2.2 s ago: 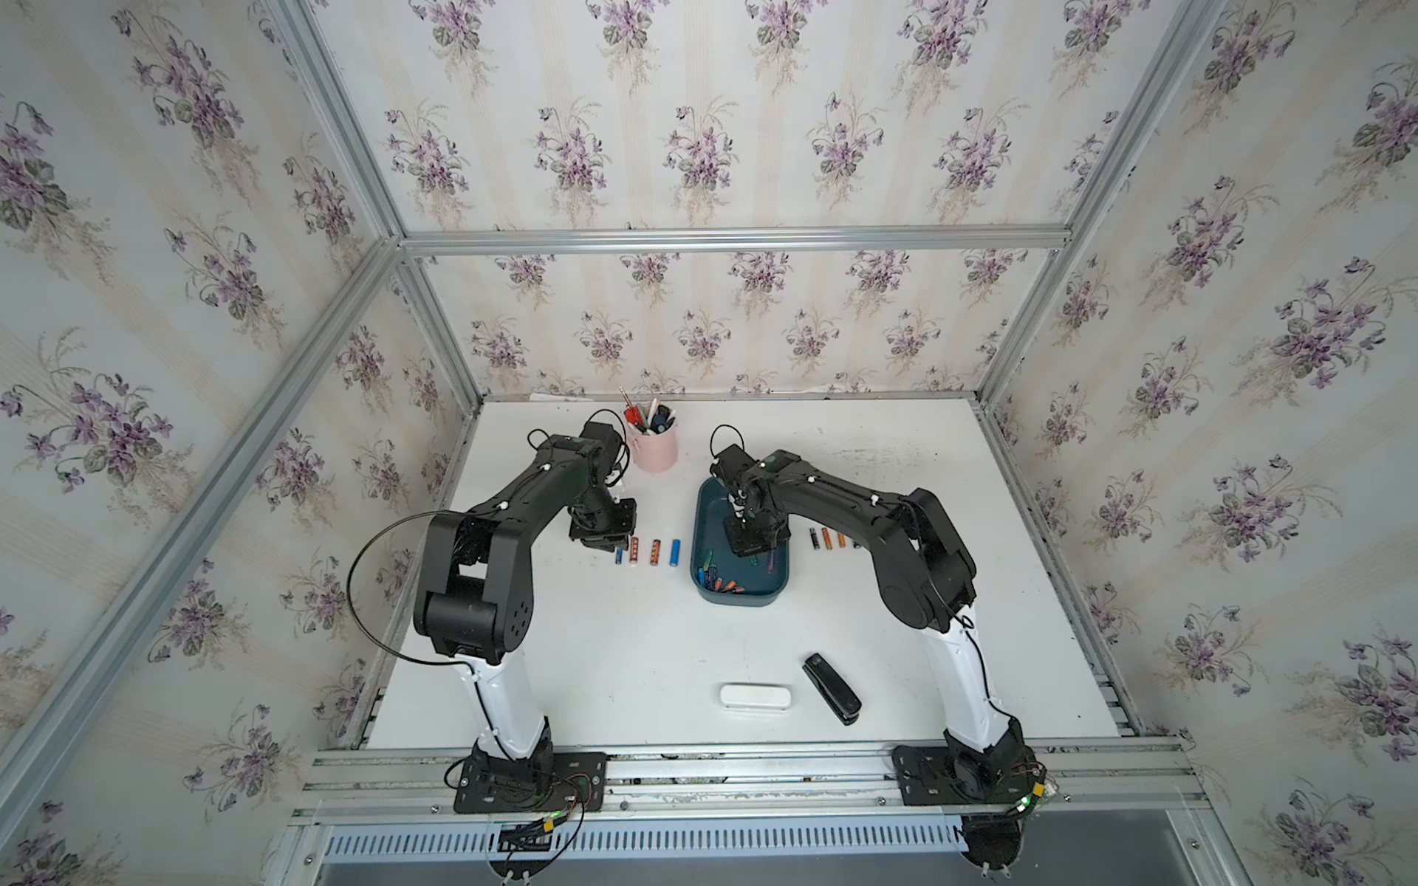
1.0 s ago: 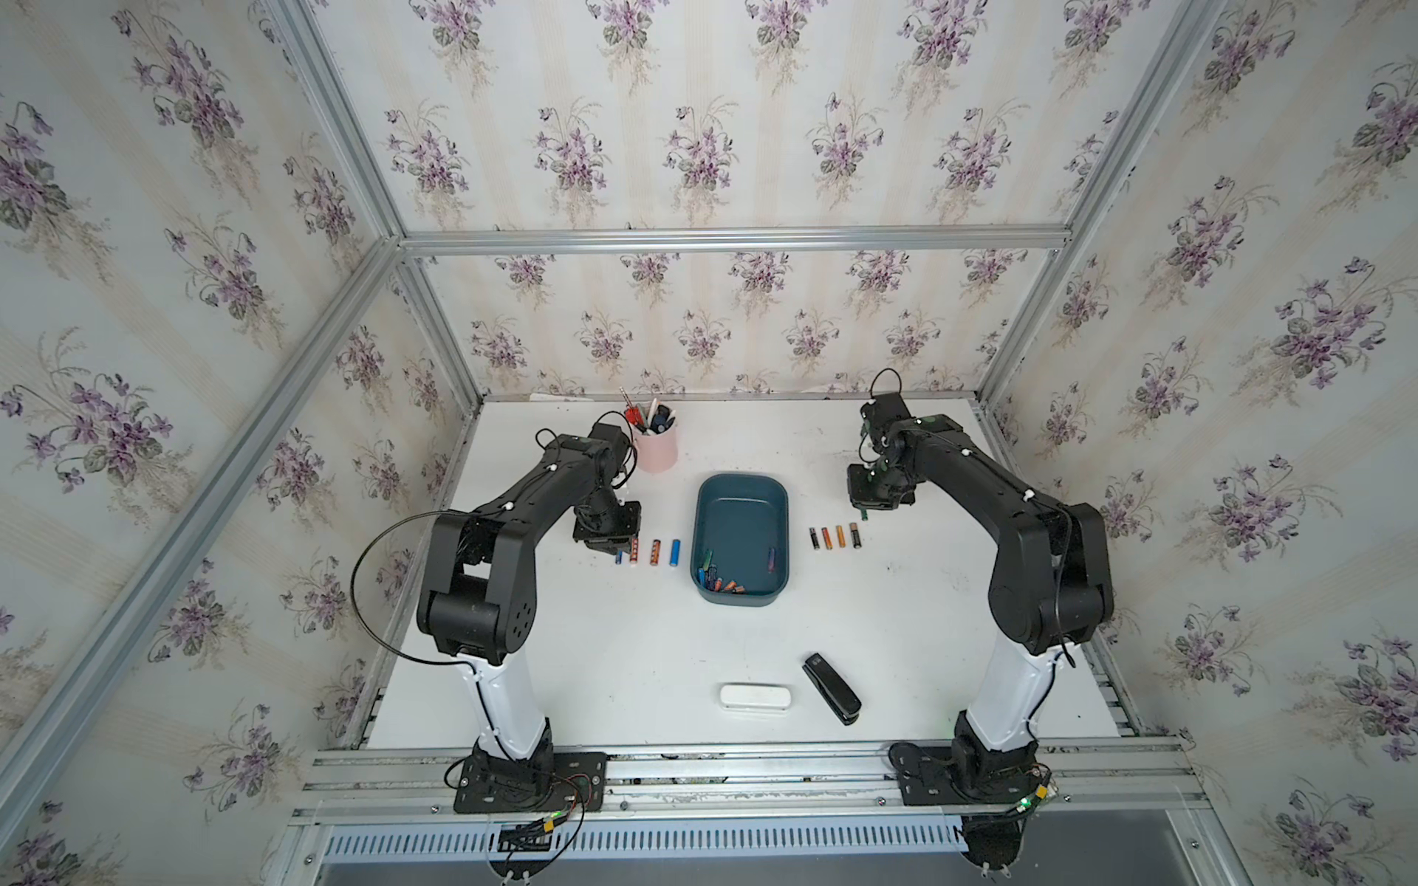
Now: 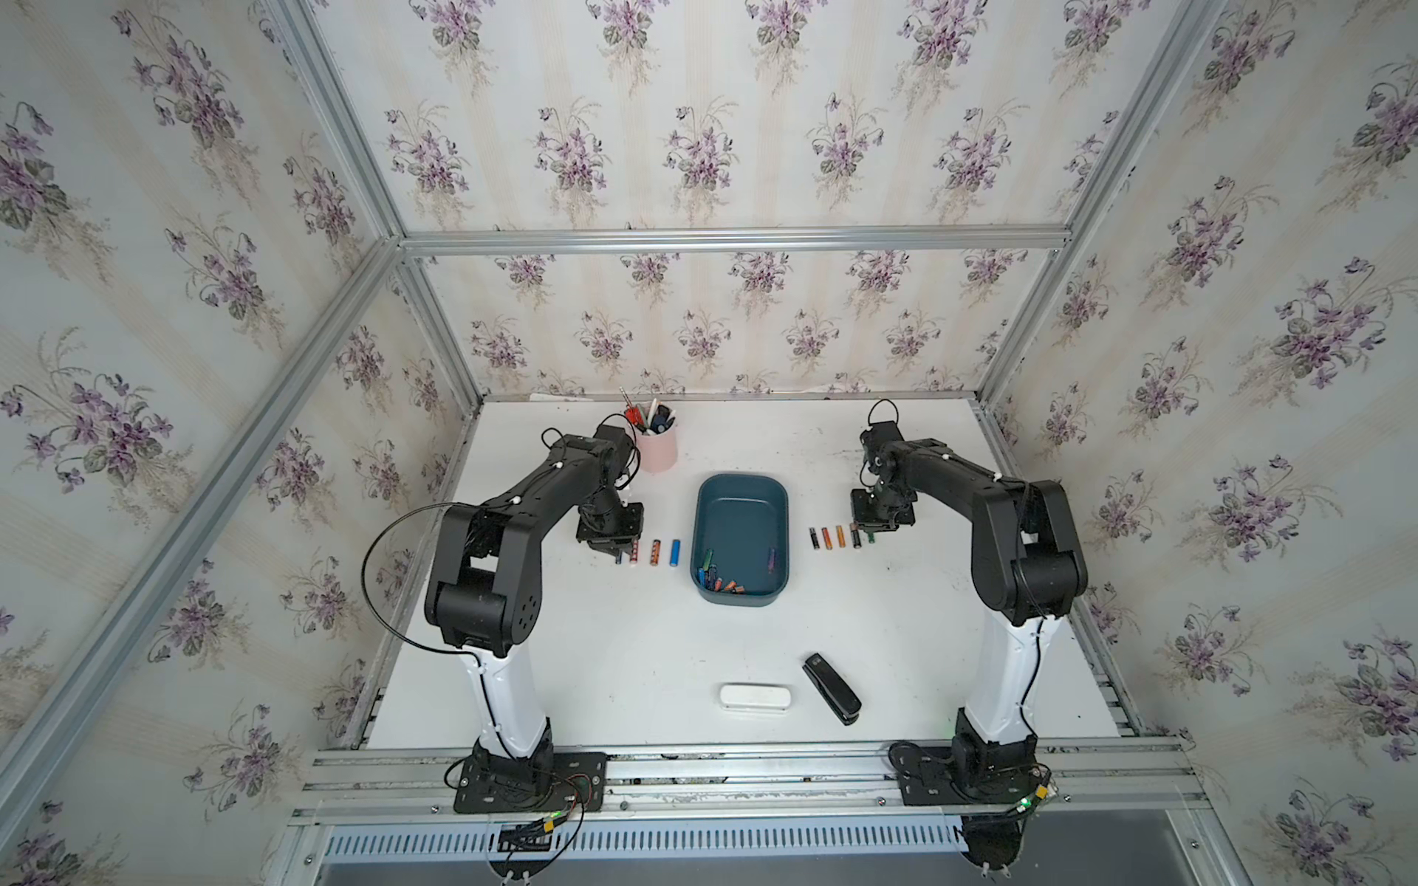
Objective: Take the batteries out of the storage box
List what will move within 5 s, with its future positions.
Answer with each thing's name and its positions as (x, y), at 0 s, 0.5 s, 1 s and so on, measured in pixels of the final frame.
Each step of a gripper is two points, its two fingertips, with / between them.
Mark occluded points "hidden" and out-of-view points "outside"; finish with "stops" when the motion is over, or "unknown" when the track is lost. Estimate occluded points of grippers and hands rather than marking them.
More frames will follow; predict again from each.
purple battery: (773, 558) (773, 558) (773, 558) (773, 558) (773, 558) (773, 558) (770, 555) (752, 537) (719, 525) (628, 538) (606, 551)
robot's left gripper: (619, 554)/(631, 553) (620, 548)/(635, 548) (660, 522)/(677, 524) (729, 534)/(749, 537) (755, 547)/(775, 550) (759, 556)/(776, 560) (752, 554)/(762, 558) (751, 548)/(756, 549) (719, 517)/(725, 517) (615, 537)/(622, 535) (603, 554)/(610, 553)
robot's right gripper: (867, 529)/(873, 529) (864, 523)/(873, 523) (864, 505)/(875, 505) (857, 509)/(868, 510) (854, 513)/(865, 513) stops

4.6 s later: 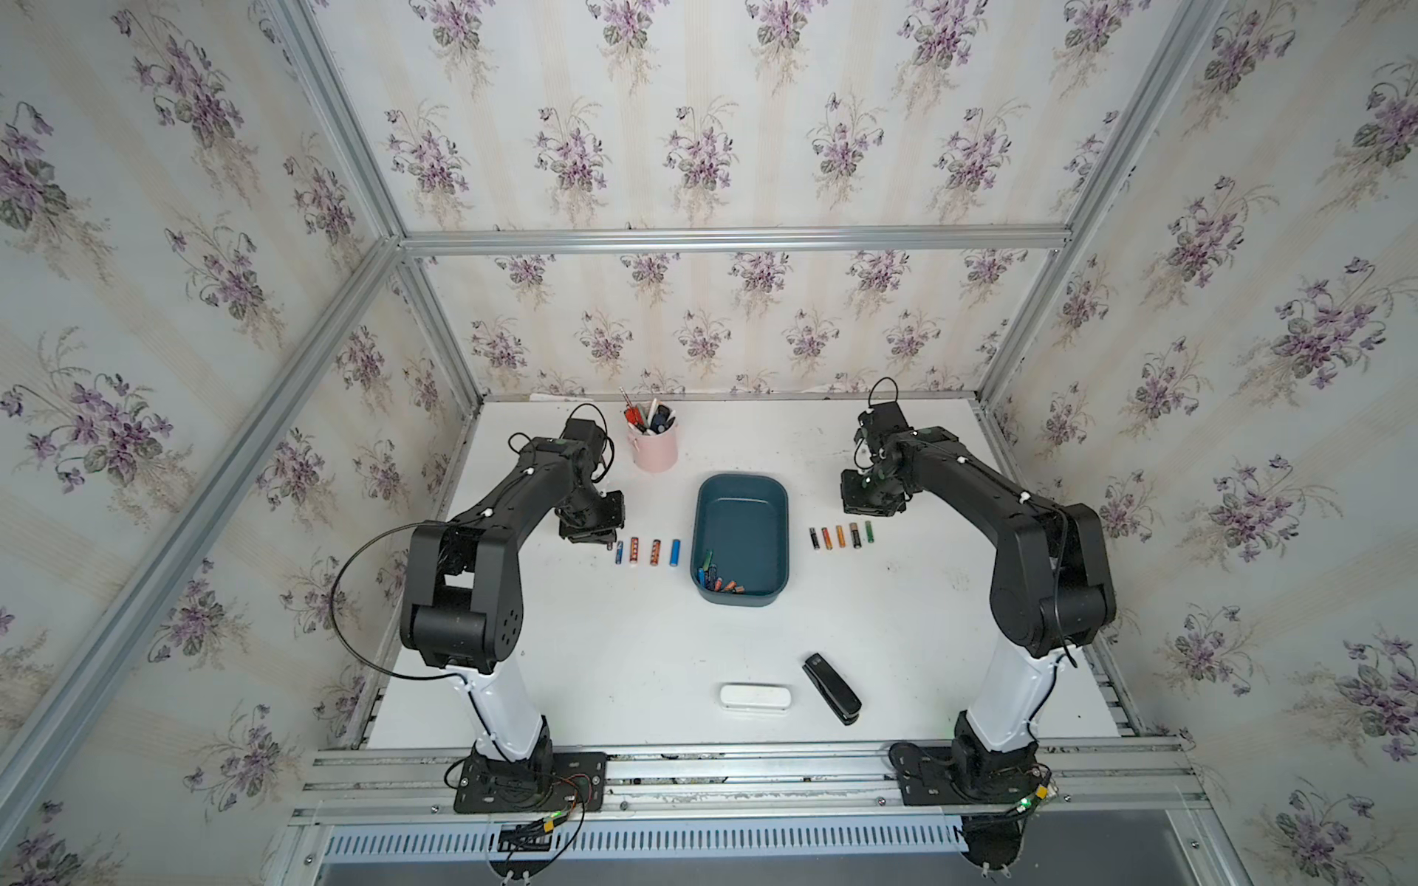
green battery: (709, 569) (709, 569) (709, 569) (709, 569) (709, 569) (709, 569) (709, 569) (710, 568) (719, 559) (732, 547) (744, 534)
robot's right gripper: (845, 509)/(856, 510) (845, 511)/(856, 512) (845, 513)/(856, 513) (844, 512)/(855, 513) (811, 502)/(823, 502) (734, 535)/(747, 533) (709, 551)/(722, 550) (702, 556)/(715, 555) (712, 554)/(719, 552) (730, 549)/(735, 547) (738, 526)/(743, 525)

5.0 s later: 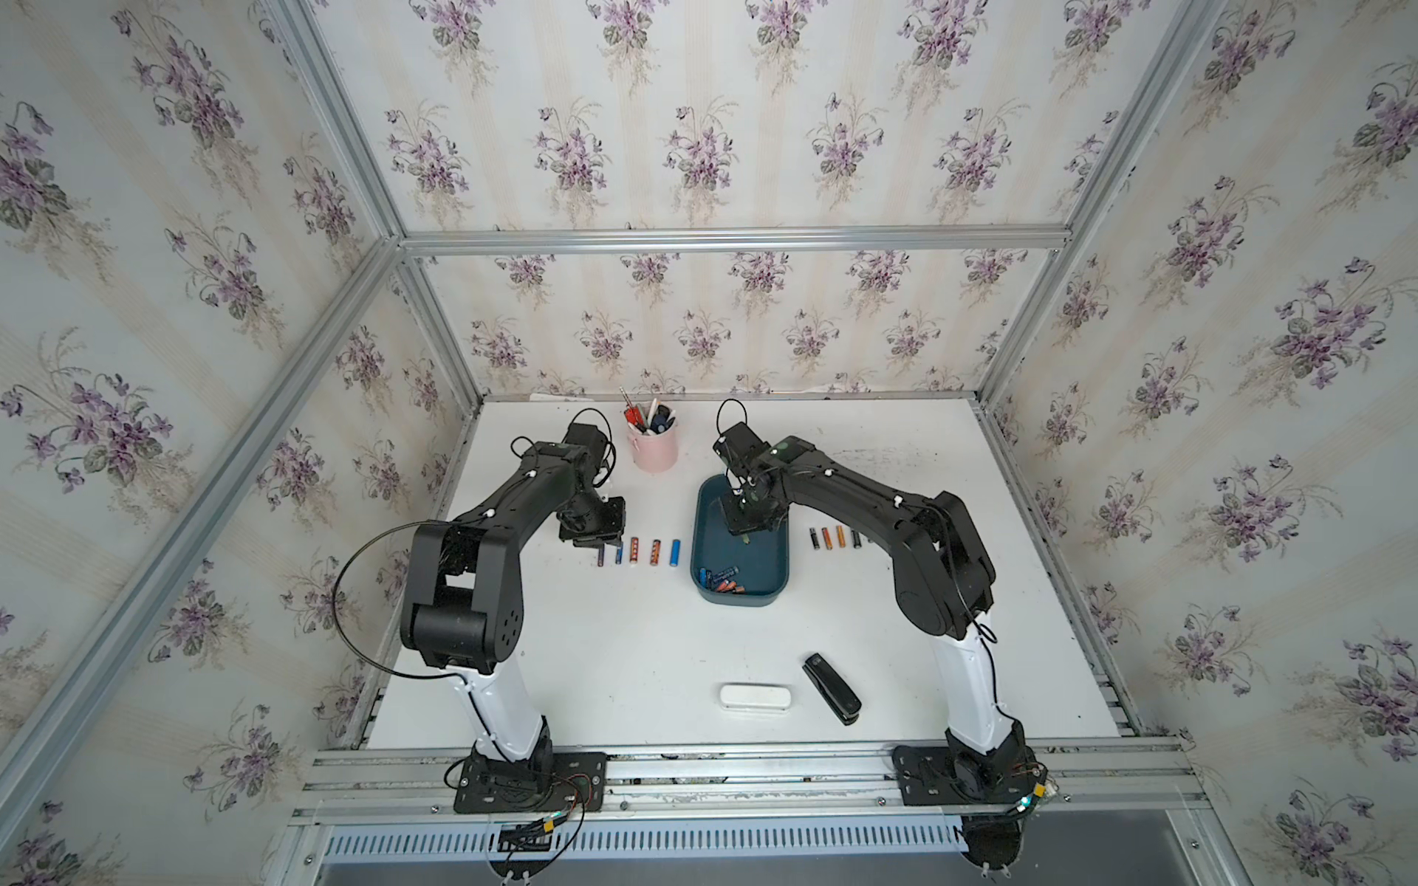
green battery: (744, 534) (795, 503) (875, 516) (886, 528) stops
robot's left gripper: (603, 546)/(619, 544) (603, 544)/(620, 542) (604, 541)/(620, 539) (603, 542)/(620, 540) (603, 542)/(620, 540) (604, 542)/(621, 540) (607, 532)/(628, 530) (653, 519)/(677, 518) (684, 513)/(705, 514) (697, 517)/(700, 517) (695, 501)/(698, 501)
robot's right gripper: (738, 526)/(743, 525) (788, 493)/(794, 492) (869, 507)/(875, 507) (884, 521)/(890, 521) (882, 521)/(887, 521) (878, 523)/(887, 523) (877, 515)/(889, 515) (877, 496)/(891, 498) stops

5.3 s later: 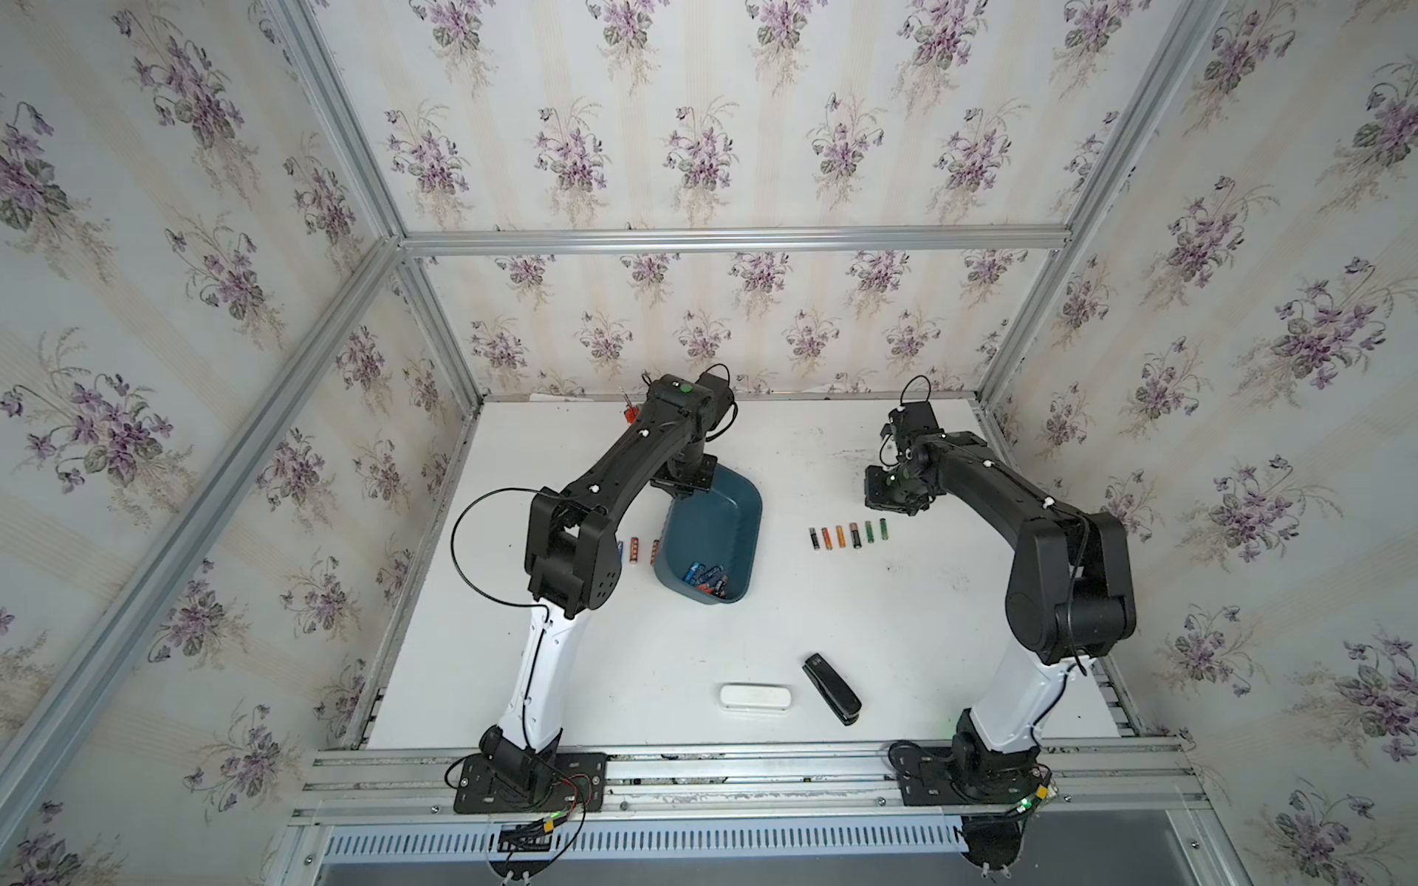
teal storage box: (709, 534) (764, 527) (784, 498) (759, 536) (751, 552) stops
black battery: (711, 583) (798, 554) (747, 485) (725, 507) (685, 512) (633, 506) (592, 503) (573, 507) (571, 509) (574, 510) (583, 521)
orange battery: (716, 589) (800, 556) (764, 507) (738, 525) stops
red-orange battery: (705, 585) (795, 558) (758, 516) (729, 532) stops
blue battery: (691, 574) (787, 560) (751, 507) (724, 523) stops
robot's left gripper: (679, 496)/(682, 496) (721, 511)/(724, 510) (742, 498)/(744, 496) (709, 521)/(712, 520) (713, 533)/(720, 532) (698, 511)/(721, 507) (583, 513)/(618, 502) (551, 505)/(586, 497) (558, 508)/(572, 506) (564, 508)/(568, 507) (583, 520)/(587, 520)

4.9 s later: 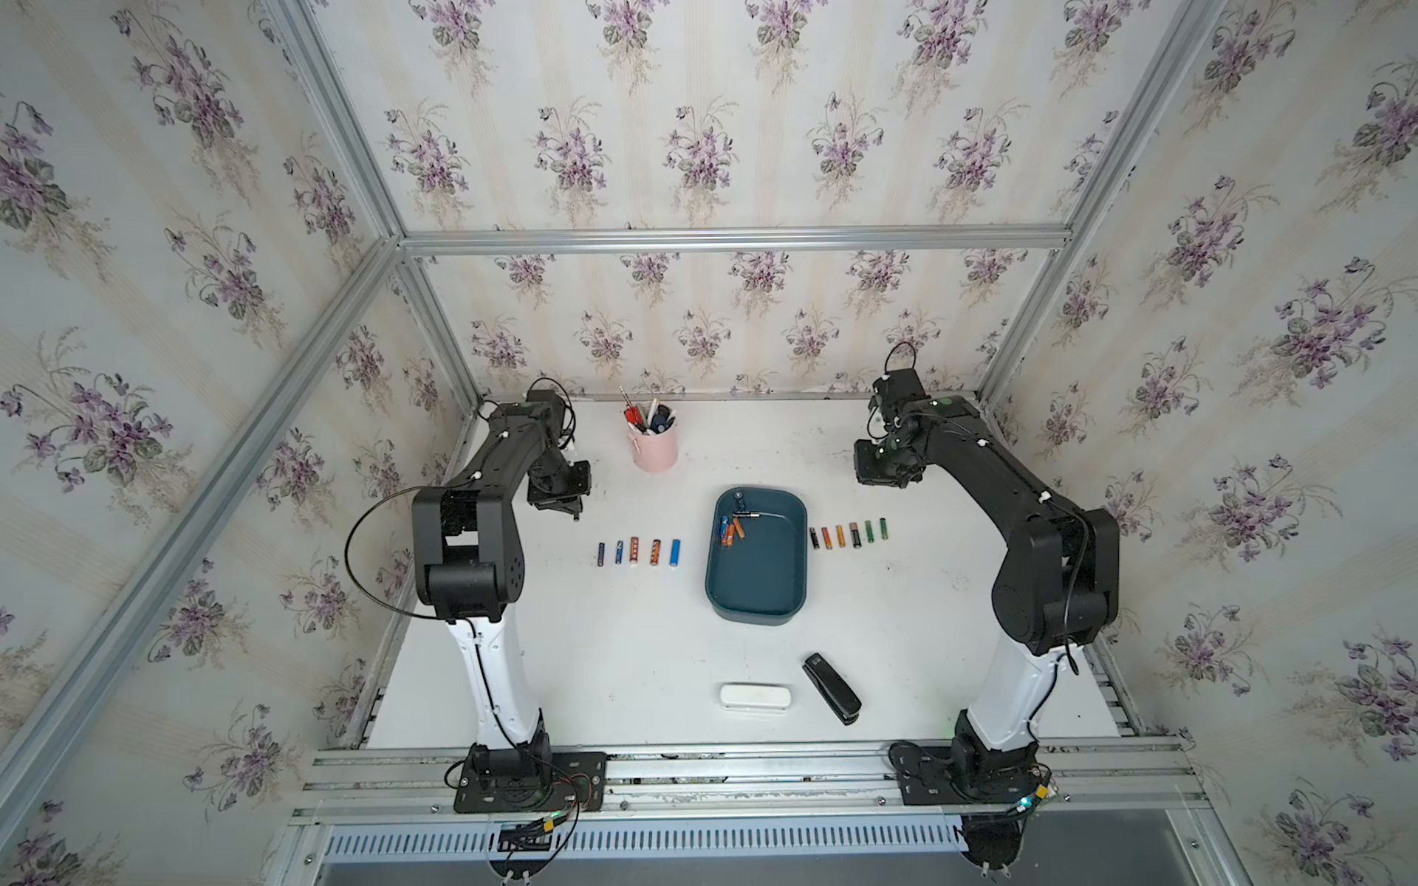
black battery: (576, 512) (586, 542) (587, 551) stops
robot's left gripper: (577, 511)/(581, 510) (587, 547)/(592, 546) (588, 550)/(592, 549) (587, 557)/(592, 556) (584, 552)/(594, 551) (583, 529)/(596, 527) (591, 530)/(604, 527) (597, 537)/(609, 534) stops
robot's right gripper: (860, 479)/(873, 479) (851, 489)/(865, 490) (850, 487)/(864, 488) (849, 488)/(863, 488) (847, 488)/(861, 488) (813, 488)/(826, 487) (744, 515)/(757, 513) (735, 528)/(747, 525) (739, 532)/(746, 531) (743, 526)/(748, 525) (763, 518)/(768, 517)

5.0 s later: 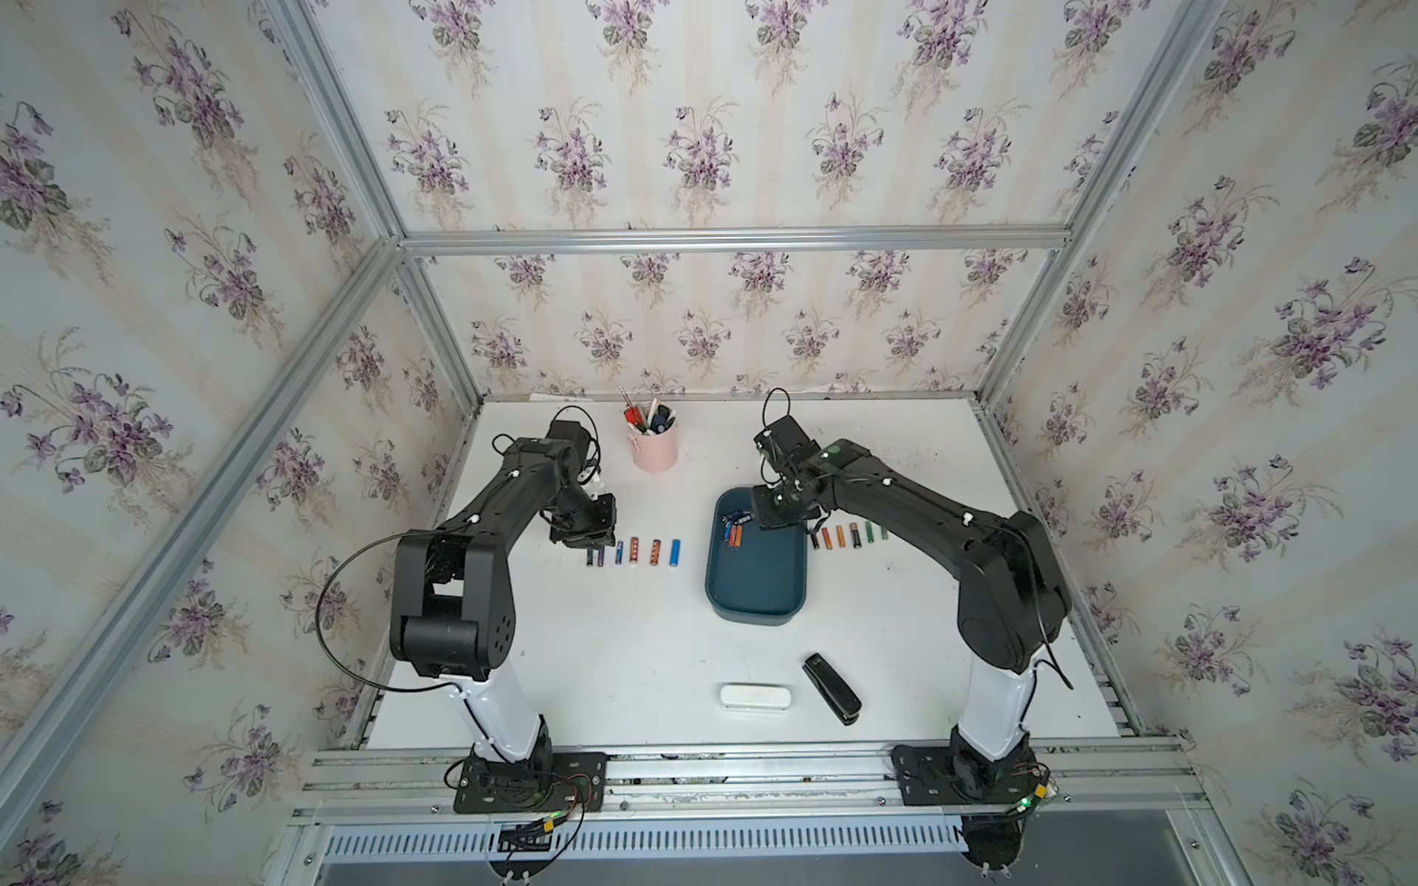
robot's left gripper: (601, 546)/(614, 544) (602, 546)/(615, 544) (605, 548)/(619, 546) (605, 549)/(619, 547) (607, 548)/(621, 545) (620, 525)/(634, 525) (694, 508)/(710, 513) (724, 517)/(739, 523) (736, 531)/(750, 535) (738, 537)/(751, 541) (744, 539)/(750, 541)
robot's right gripper: (763, 518)/(768, 517) (809, 539)/(815, 538) (826, 572)/(831, 572) (821, 577)/(826, 577) (819, 576)/(828, 576) (816, 557)/(829, 556) (829, 534)/(843, 534) (850, 539)/(864, 540) stops

